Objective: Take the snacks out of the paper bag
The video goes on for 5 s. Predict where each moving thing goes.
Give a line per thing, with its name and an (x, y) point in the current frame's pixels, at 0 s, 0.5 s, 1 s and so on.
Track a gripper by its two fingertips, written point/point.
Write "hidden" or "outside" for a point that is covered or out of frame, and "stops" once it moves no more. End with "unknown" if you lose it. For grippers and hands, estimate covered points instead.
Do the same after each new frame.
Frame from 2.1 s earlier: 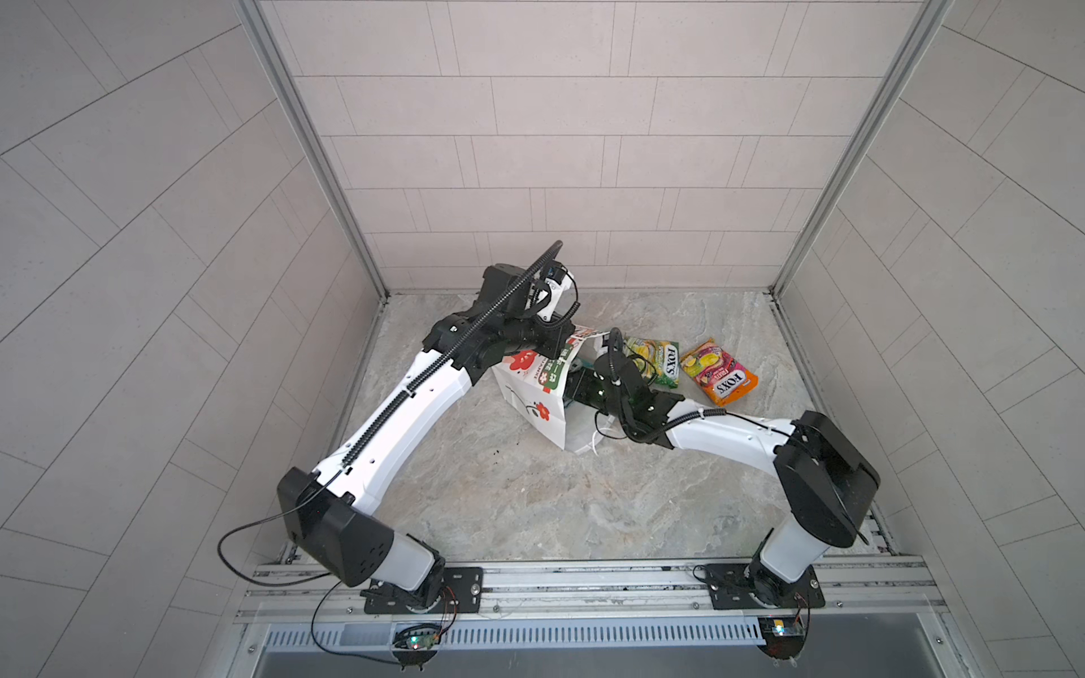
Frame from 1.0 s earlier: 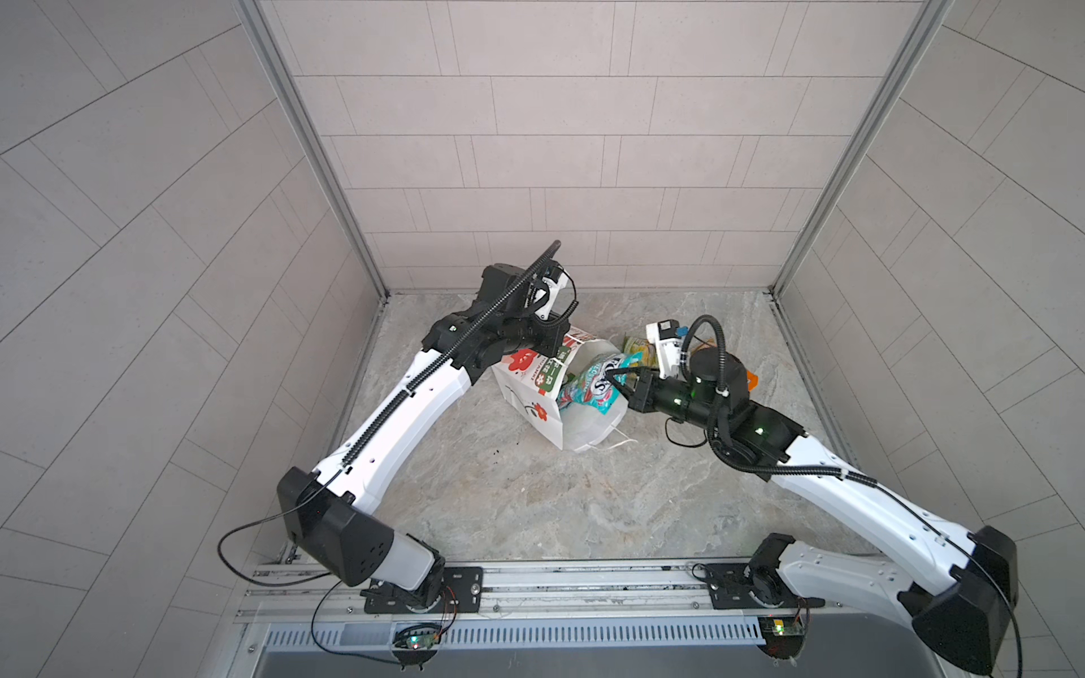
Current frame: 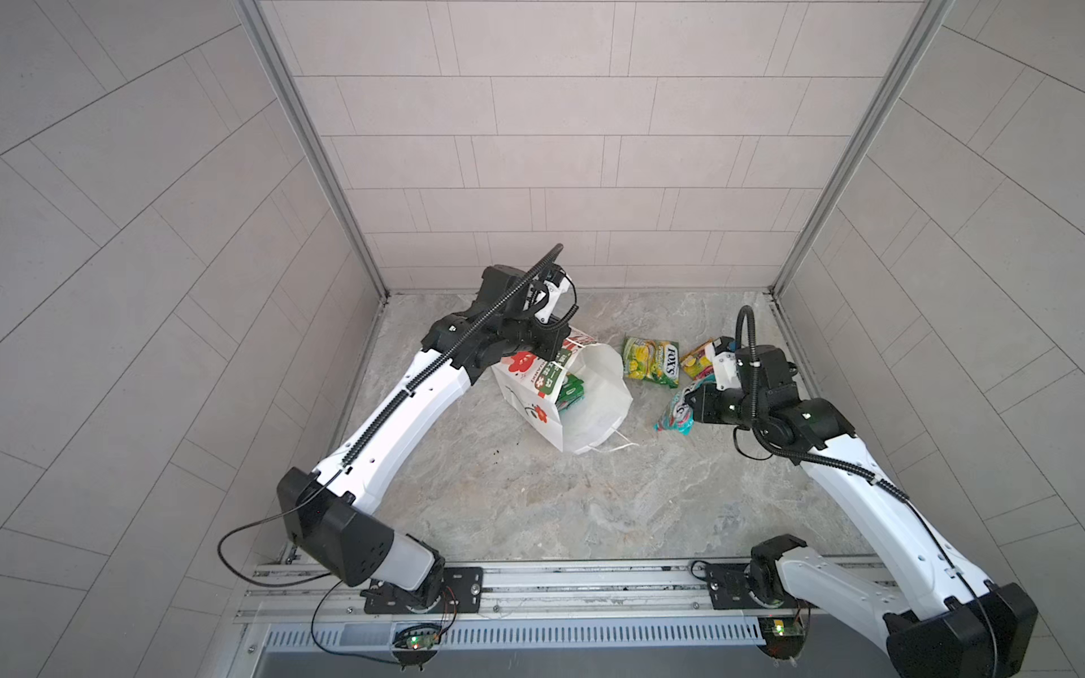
teal Fox's candy packet: (680, 407) (652, 415) (641, 421) (648, 426) stops
right gripper: (683, 400)/(685, 395) (656, 407)/(657, 402) (649, 413)/(651, 406) (666, 419)/(668, 407) (674, 411)/(677, 394) (624, 398)/(640, 388) (581, 404)/(597, 391) (557, 405)/(570, 389) (553, 397)/(565, 381) (548, 391)/(560, 376) (546, 386)/(558, 371)

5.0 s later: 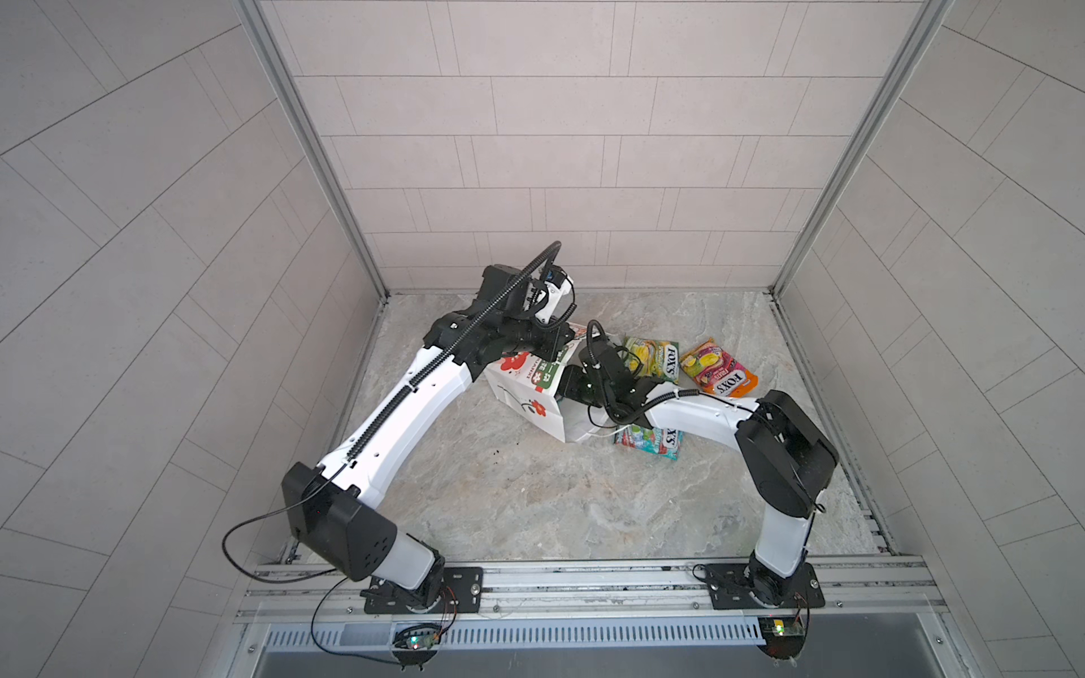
green-yellow Fox's candy packet: hidden hidden hidden hidden (556, 378) (583, 381) (622, 379) (681, 375) (748, 400) (720, 420) (716, 427)
right gripper: (546, 386)/(558, 371) (545, 386)/(556, 370) (541, 382)/(550, 369) (544, 378)/(547, 373) (557, 378)/(559, 373) (584, 377)/(586, 372) (623, 375)/(625, 370) (679, 374)/(681, 368) (741, 395)/(743, 390) (721, 412)/(723, 406) (719, 419)/(721, 413)

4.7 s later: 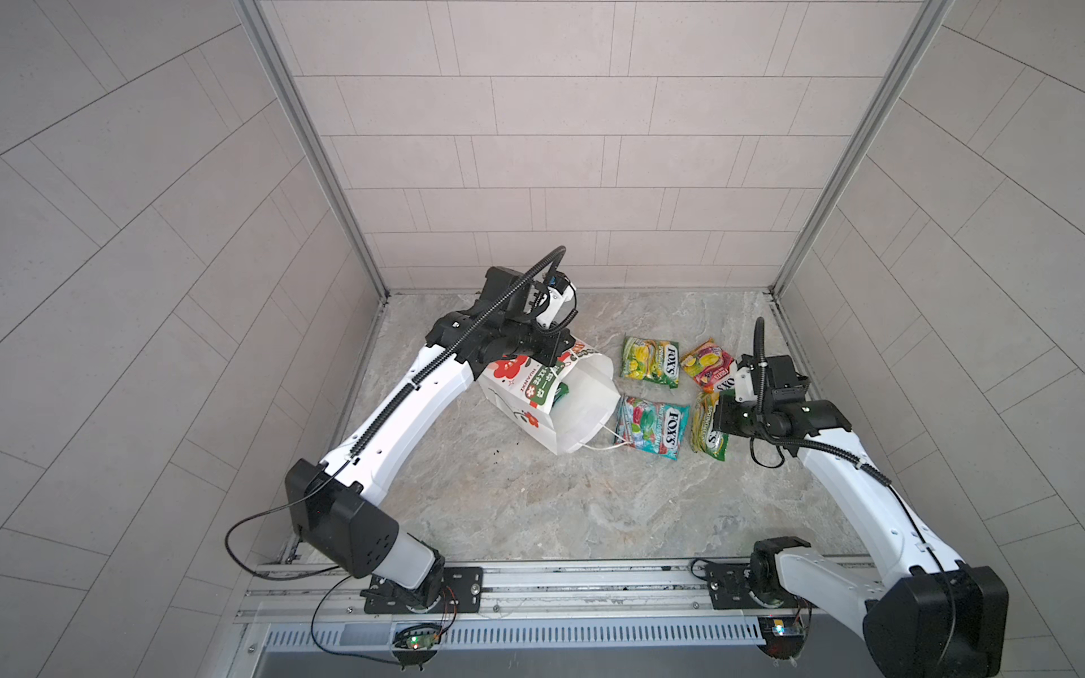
left gripper: (568, 351)/(573, 346) (568, 351)/(573, 346) (570, 352)/(575, 347) (578, 360)/(583, 355) (583, 366)/(588, 361) (579, 363)/(584, 358) stops
right gripper: (715, 417)/(717, 412) (722, 420)/(724, 413) (735, 423)/(738, 409) (710, 421)/(720, 407) (629, 425)/(647, 417) (556, 433)/(577, 423) (543, 416)/(559, 401) (539, 410)/(554, 395) (535, 405)/(550, 390) stops

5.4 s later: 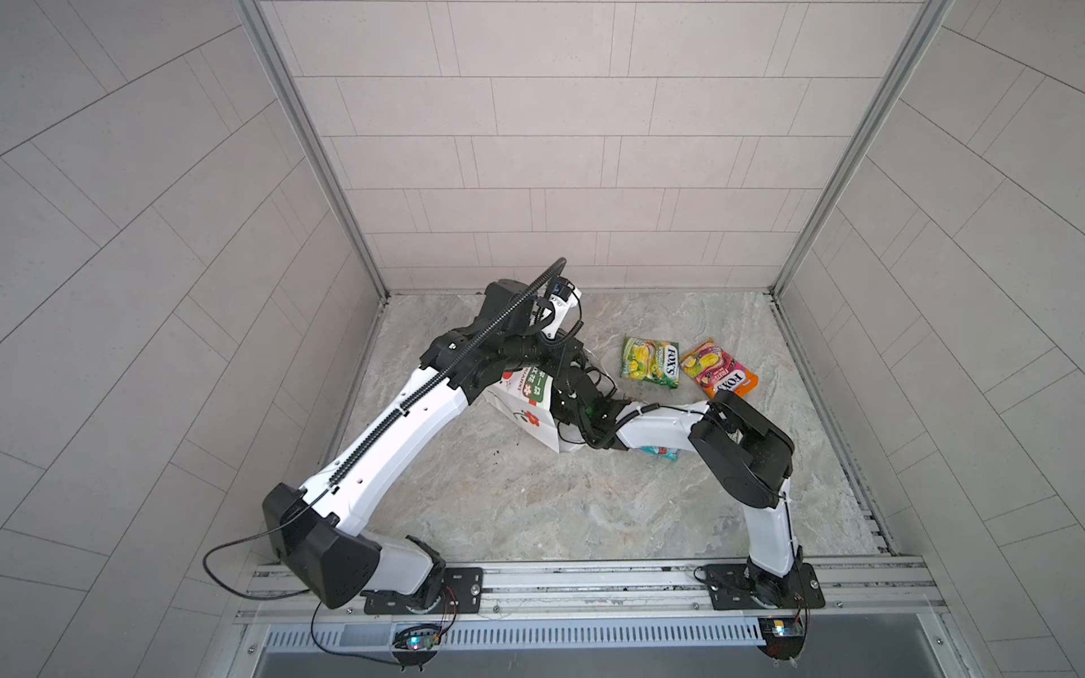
green-yellow Fox's candy packet: hidden (546, 388) (559, 388) (594, 384) (640, 388) (685, 417) (661, 450) (636, 480) (638, 490) stops
right gripper: (537, 392)/(541, 386) (549, 392)/(551, 386) (563, 390)/(565, 385) (596, 385)/(598, 380) (644, 392)/(646, 387) (688, 419)/(690, 414) (668, 451)/(670, 446) (647, 481)/(649, 476) (653, 488)/(657, 480) (663, 483)/(671, 470) (621, 456)/(638, 446)

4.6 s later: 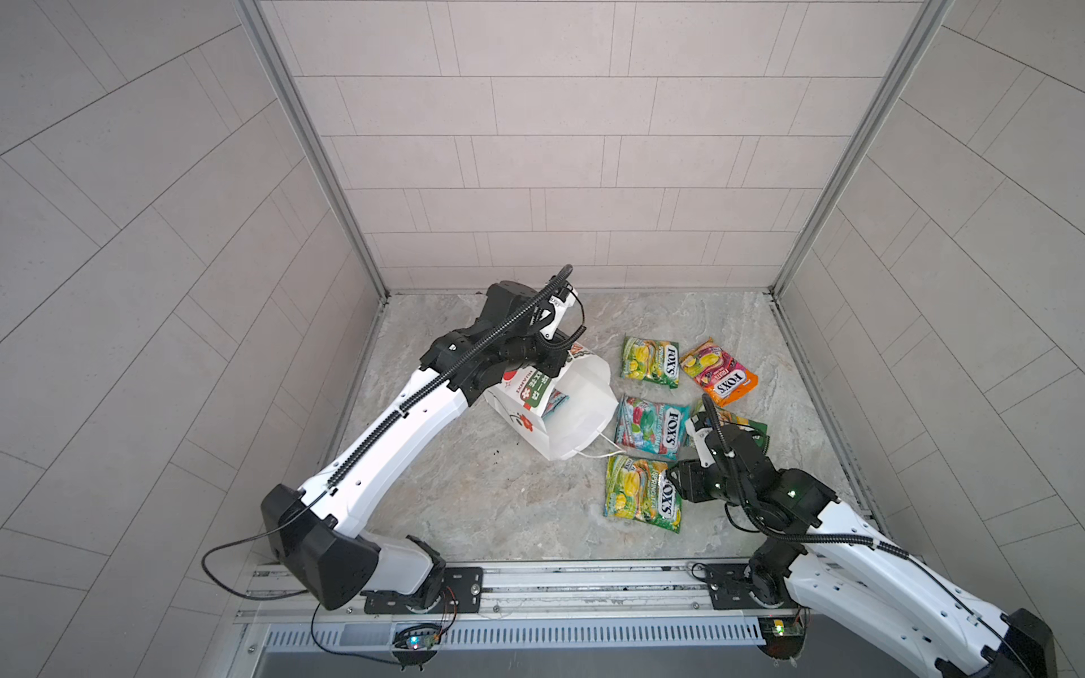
white paper bag with flower print: (551, 400) (551, 402) (549, 402) (546, 402) (544, 400) (542, 397) (540, 396) (538, 392) (536, 382) (535, 372) (533, 364)
teal Fox's candy packet: (544, 395) (544, 397) (543, 397) (541, 397) hidden hidden hidden hidden (546, 380) (550, 368) (551, 342)
left gripper: (565, 358)/(570, 353) (568, 361)/(573, 356) (565, 361)/(570, 356) (562, 361)/(567, 356) (561, 361)/(566, 356) (561, 361)/(566, 356) (560, 361)/(565, 356) (552, 359)/(558, 354) (536, 353)/(541, 348) (524, 349)/(529, 344) (517, 345)/(523, 340)
right gripper: (665, 478)/(675, 466) (610, 451)/(629, 441) (576, 439)/(594, 427) (543, 426)/(560, 413) (534, 414)/(548, 400) (531, 403)/(544, 390) (531, 396)/(540, 387) (533, 392)/(537, 387) (541, 384)/(544, 379) (545, 368)/(548, 363) (541, 341)/(543, 336)

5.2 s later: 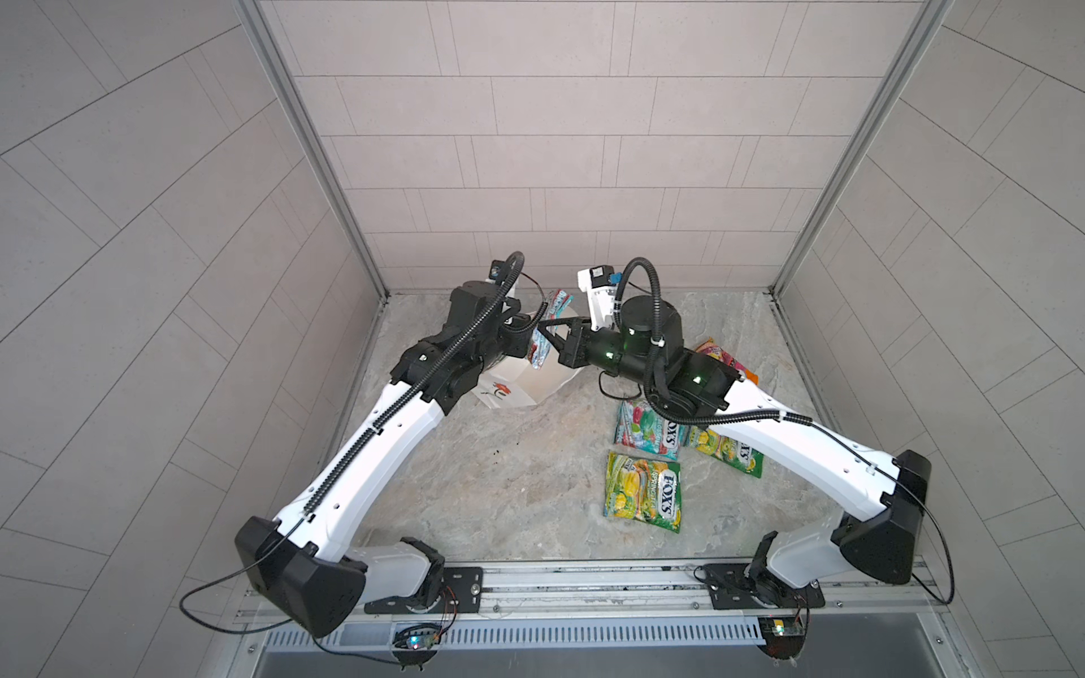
white paper bag with flower print: (532, 361) (534, 360) (534, 359) (534, 359) (534, 359) (534, 359) (536, 363) (540, 366) (549, 366) (585, 362) (598, 373)
teal Fox's candy packet: (549, 329) (617, 306) (670, 345) (625, 419) (566, 458) (548, 485) (552, 488) stops
left gripper: (515, 344)/(520, 339) (508, 343)/(513, 338) (507, 342)/(512, 337) (507, 342)/(512, 337) (507, 342)/(512, 337) (507, 342)/(512, 337) (515, 338)/(520, 333) (528, 330)/(533, 324) (554, 308)/(559, 302) (574, 295)/(576, 288) (571, 308)/(573, 302)
right gripper: (537, 327)/(539, 322) (605, 306)/(608, 301) (655, 346)/(658, 341) (616, 417)/(617, 412) (565, 456)/(567, 451) (559, 480)/(561, 475) (576, 469)/(587, 460) (603, 457)/(620, 446) (656, 442)/(673, 436) stops

